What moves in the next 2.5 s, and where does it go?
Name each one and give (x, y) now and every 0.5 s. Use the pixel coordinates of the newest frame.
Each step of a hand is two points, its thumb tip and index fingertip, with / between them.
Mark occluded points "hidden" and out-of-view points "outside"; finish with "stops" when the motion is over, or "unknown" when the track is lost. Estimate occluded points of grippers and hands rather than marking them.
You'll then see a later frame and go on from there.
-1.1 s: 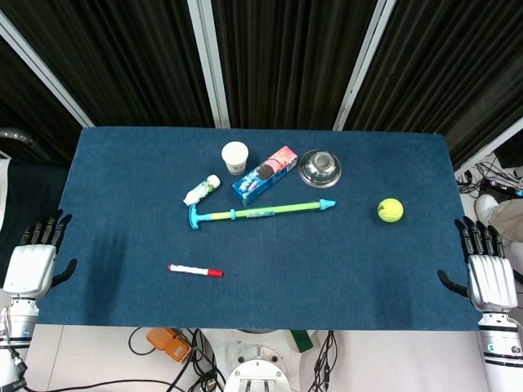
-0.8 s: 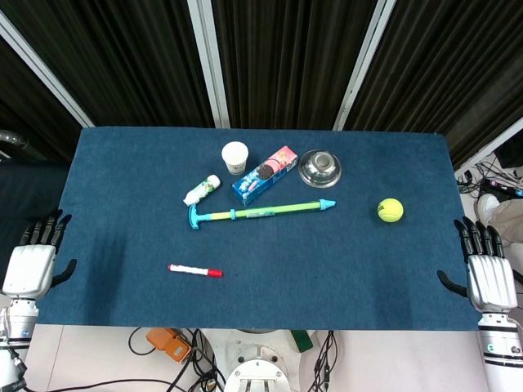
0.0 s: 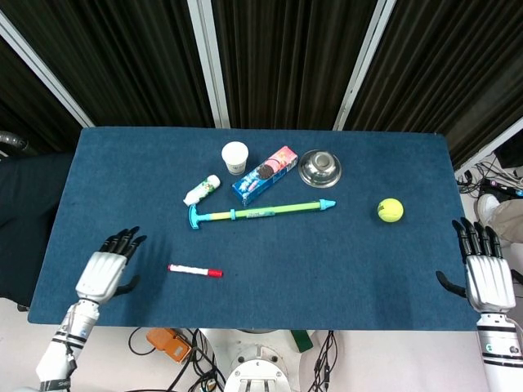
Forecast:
left hand: (137, 277)/(145, 237) (172, 278)/(181, 249) (182, 279)/(189, 258) (187, 279)/(191, 263) (186, 274)/(188, 263) (186, 265)/(188, 254)

